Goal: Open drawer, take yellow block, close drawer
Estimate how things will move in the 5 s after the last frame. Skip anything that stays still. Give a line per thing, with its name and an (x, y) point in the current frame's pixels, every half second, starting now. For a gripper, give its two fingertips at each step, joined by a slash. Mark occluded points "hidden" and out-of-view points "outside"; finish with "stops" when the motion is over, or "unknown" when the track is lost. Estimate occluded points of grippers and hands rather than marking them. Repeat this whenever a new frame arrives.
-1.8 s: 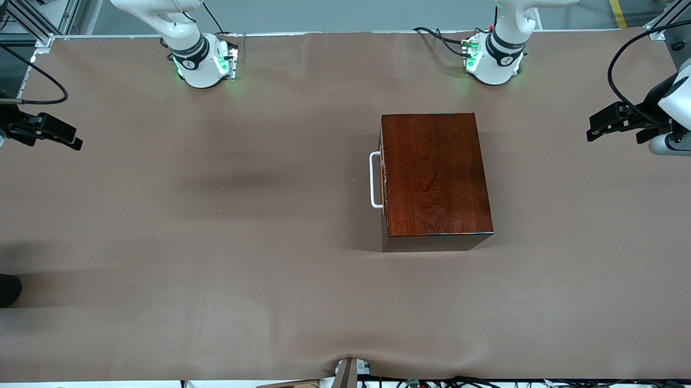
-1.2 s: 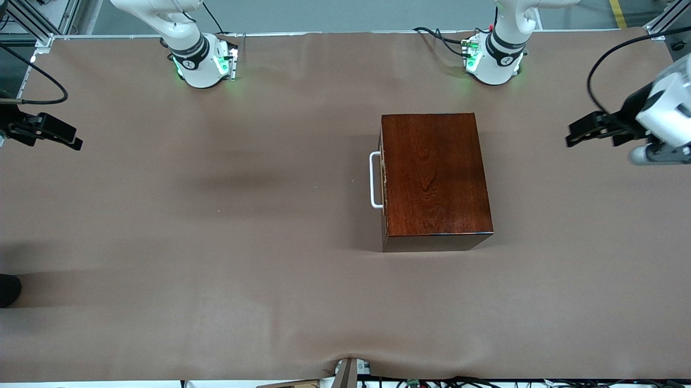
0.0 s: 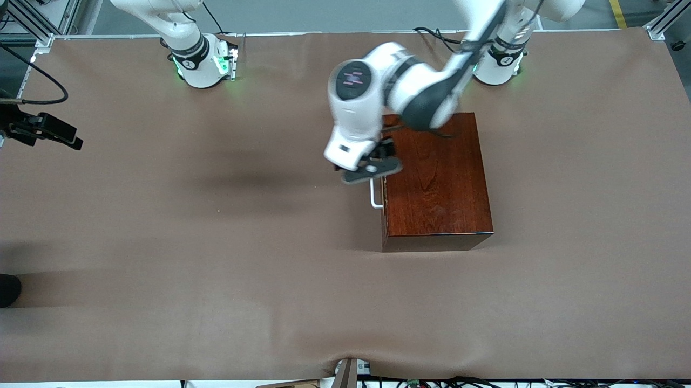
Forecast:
wooden drawer with white handle: (429, 182) (429, 182) (429, 182) (421, 182) (403, 182) (385, 183) (378, 183) stops
robot's left gripper: (349, 171)/(382, 162) (340, 183)/(370, 176) (346, 184)/(376, 179) (336, 186)/(365, 180) (320, 186)/(350, 182) (297, 185)/(328, 183) (287, 183)/(317, 182) (290, 183)/(325, 180) (428, 231)/(462, 213) (519, 225)/(554, 208) (560, 165)/(603, 161)
robot's right gripper: (37, 142)/(79, 146) (37, 142)/(80, 146) (37, 142)/(80, 146) (37, 142)/(80, 146) (37, 142)/(80, 146) (37, 142)/(80, 146) (37, 142)/(80, 145) (37, 142)/(80, 145) (75, 142)/(118, 143) (222, 115)/(259, 128) (309, 134)/(322, 164)

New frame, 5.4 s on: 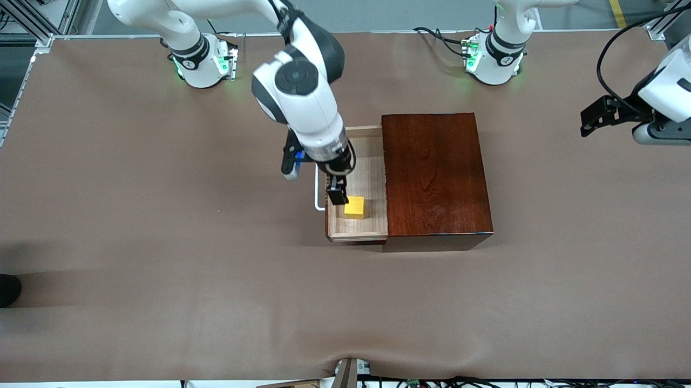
wooden drawer with white handle: (374, 183) (374, 183) (374, 183) (374, 183) (374, 183) (374, 183) (374, 183) (374, 183) (375, 182) (404, 182) (429, 182)
yellow block: (354, 207) (354, 207) (354, 206) (347, 185) (332, 166) (224, 174) (117, 183) (69, 198) (60, 225) (61, 233) (65, 234)
robot's left gripper: (584, 134)/(632, 135) (582, 129)/(629, 131) (582, 129)/(628, 132) (581, 130)/(627, 132) (535, 151)/(571, 140) (419, 183)/(446, 159) (312, 187)/(326, 159) (307, 193)/(306, 165) (323, 191)/(324, 164) (347, 193)/(347, 164) (383, 201)/(379, 171)
robot's right gripper: (347, 170)/(345, 202) (348, 190)/(344, 219) (356, 188)/(353, 217) (360, 189)/(358, 206) (340, 154)/(341, 174) (210, 154)/(223, 172) (102, 172)/(119, 180) (62, 188)/(79, 192) (53, 219)/(70, 220) (53, 242)/(71, 242) (58, 228)/(75, 228)

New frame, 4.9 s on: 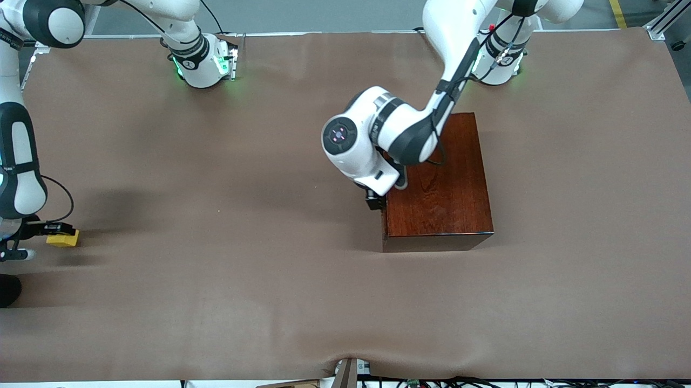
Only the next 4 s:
yellow block: (63, 237) (72, 222) (77, 221) (81, 226) stops
robot's left gripper: (379, 199)/(376, 169) (368, 197)/(367, 166) (384, 206)/(390, 172) (509, 256)/(518, 219) (557, 212)/(581, 184) (592, 161)/(630, 150) (574, 147)/(618, 147) (580, 142)/(626, 145) (577, 141)/(623, 145)
robot's right gripper: (54, 232)/(71, 232) (64, 218)/(80, 217) (68, 216)/(84, 216) (61, 223)/(89, 222) (14, 215)/(51, 212) outside/(32, 164) (45, 133)/(80, 146) (44, 128)/(80, 141) (43, 131)/(82, 138)

